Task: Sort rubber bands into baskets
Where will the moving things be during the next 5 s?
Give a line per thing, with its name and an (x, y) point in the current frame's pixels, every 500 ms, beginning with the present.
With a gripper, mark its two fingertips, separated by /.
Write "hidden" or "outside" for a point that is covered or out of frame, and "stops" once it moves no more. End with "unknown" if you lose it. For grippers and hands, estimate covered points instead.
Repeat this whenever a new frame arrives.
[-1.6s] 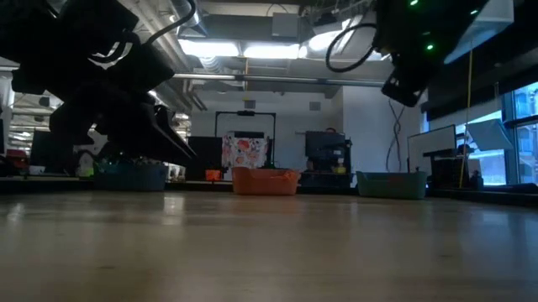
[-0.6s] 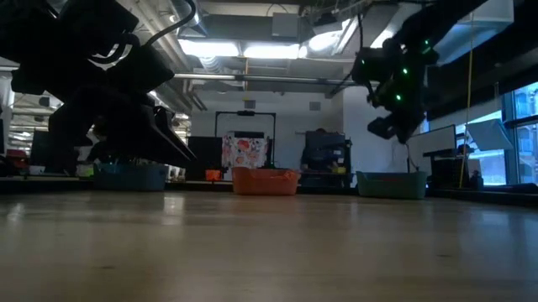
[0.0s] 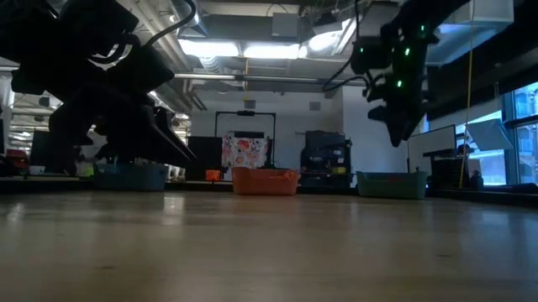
red rubber band: hidden hidden hidden hidden hidden hidden (502, 165) (427, 154) (399, 135) (401, 144) (405, 158)
robot's right gripper: (396, 144)/(405, 138) (482, 150)/(480, 148) outside outside outside outside (475, 142)/(475, 141) (414, 102)/(414, 102) (397, 91)/(397, 91) (402, 110)/(402, 110) (397, 149)/(403, 145)

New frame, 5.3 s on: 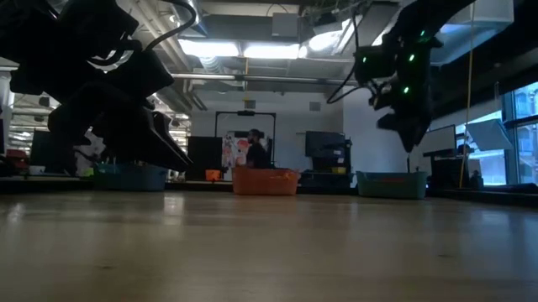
red rubber band: (408, 167) (393, 180) stops
red rubber band: hidden hidden hidden hidden hidden hidden hidden (437, 176) (422, 159) (397, 132) (403, 131)
robot's left gripper: (188, 166)/(182, 167) (187, 166)/(181, 167) (187, 165)/(181, 167) (189, 164)/(182, 165) (189, 164)/(182, 166) (188, 164)/(182, 166) (188, 165)/(181, 166) (188, 164)/(181, 166) (194, 155)/(187, 157) (185, 122)/(177, 120) (175, 97)/(165, 92)
robot's right gripper: (408, 150)/(416, 144) (439, 132)/(442, 132) outside outside outside outside (518, 158)/(518, 158) (438, 146)/(438, 146) (418, 139)/(418, 139) (409, 117)/(409, 117) (408, 107)/(408, 107)

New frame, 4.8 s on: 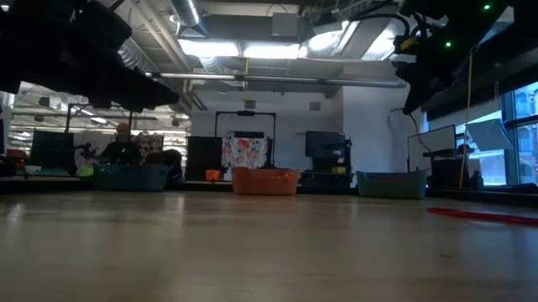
red rubber band: (409, 133) (394, 129) (389, 130) (396, 145) (398, 162) (395, 168) (393, 175) stops
red rubber band: (483, 216) (483, 216) (483, 216) (483, 216) (483, 216) (483, 216) (483, 216) (482, 216) (481, 214) (456, 198) (412, 165)
robot's right gripper: (406, 111)/(406, 111) (396, 100)/(397, 100) (400, 101)/(400, 101) (407, 116)/(408, 116) (403, 153)/(405, 151) (390, 140)/(397, 141) (441, 156)/(449, 163) (453, 200)/(462, 210) (456, 228)/(457, 228) (442, 217)/(442, 217) (395, 148)/(395, 148)

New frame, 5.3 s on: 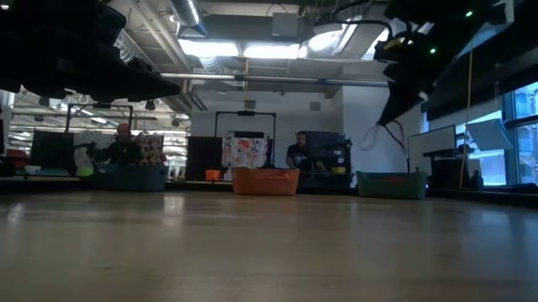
red rubber band: (385, 137) (385, 138) (390, 147) (390, 168) (390, 179) stops
red rubber band: hidden hidden hidden hidden hidden hidden hidden hidden hidden (507, 202) (489, 199)
robot's left gripper: (177, 90)/(167, 88) (177, 90)/(167, 89) (177, 91)/(167, 90) (177, 91)/(167, 90) (177, 92)/(167, 90) (176, 93)/(167, 91) (176, 95)/(166, 94) (175, 96)/(166, 94) (174, 100)/(164, 98) (175, 99)/(165, 97) (168, 80)/(159, 76)
robot's right gripper: (382, 124)/(382, 124) (385, 126)/(385, 126) (389, 137)/(389, 137) (390, 160)/(391, 158) (402, 138)/(408, 142) (502, 132)/(507, 142) outside outside outside (485, 193)/(485, 192) (464, 185)/(464, 185)

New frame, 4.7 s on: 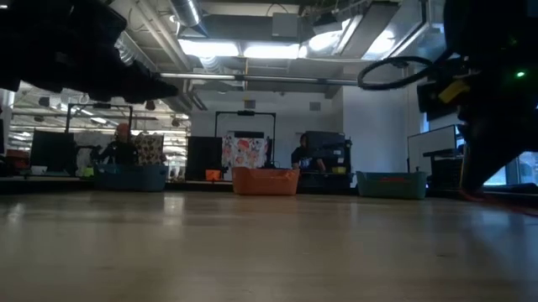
red rubber band: (498, 203) (484, 197) (445, 172) (405, 140) (411, 142) (404, 150) (398, 157) (391, 175) stops
robot's left gripper: (175, 92)/(165, 89) (164, 80)/(154, 76) (160, 83)/(151, 79) (155, 87)/(144, 82) (155, 87)/(144, 83) (156, 87)/(144, 83) (156, 87)/(145, 83) (156, 87)/(145, 83) (156, 89)/(144, 84) (155, 92)/(143, 88) (154, 94)/(142, 91)
robot's right gripper: (468, 188)/(468, 188) (456, 180)/(456, 180) (427, 136)/(427, 136) (410, 111)/(410, 111) (403, 112)/(403, 112) (396, 126)/(396, 126) (391, 134)/(391, 134) (391, 163)/(395, 160) (399, 135)/(406, 137) (444, 143)/(448, 149) outside

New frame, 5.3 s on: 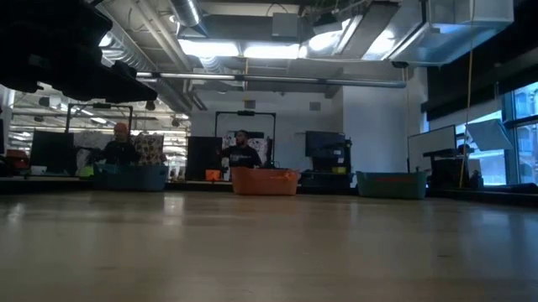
orange rubber band: hidden hidden hidden hidden hidden hidden hidden (381, 168) (328, 160) (279, 146) (275, 138)
robot's left gripper: (153, 95)/(141, 93) (153, 96)/(141, 94) (153, 96)/(141, 94) (153, 98)/(140, 96) (151, 102)/(139, 100) (151, 102)/(139, 99) (149, 106)/(137, 105) (150, 104)/(138, 102) (151, 103)/(139, 101) (157, 91)/(147, 88) (159, 88)/(150, 83)
robot's right gripper: outside outside outside (470, 222)/(470, 222) outside outside outside (480, 177)/(479, 176) (328, 150)/(328, 150) (278, 130)/(279, 130) (274, 140)/(276, 141)

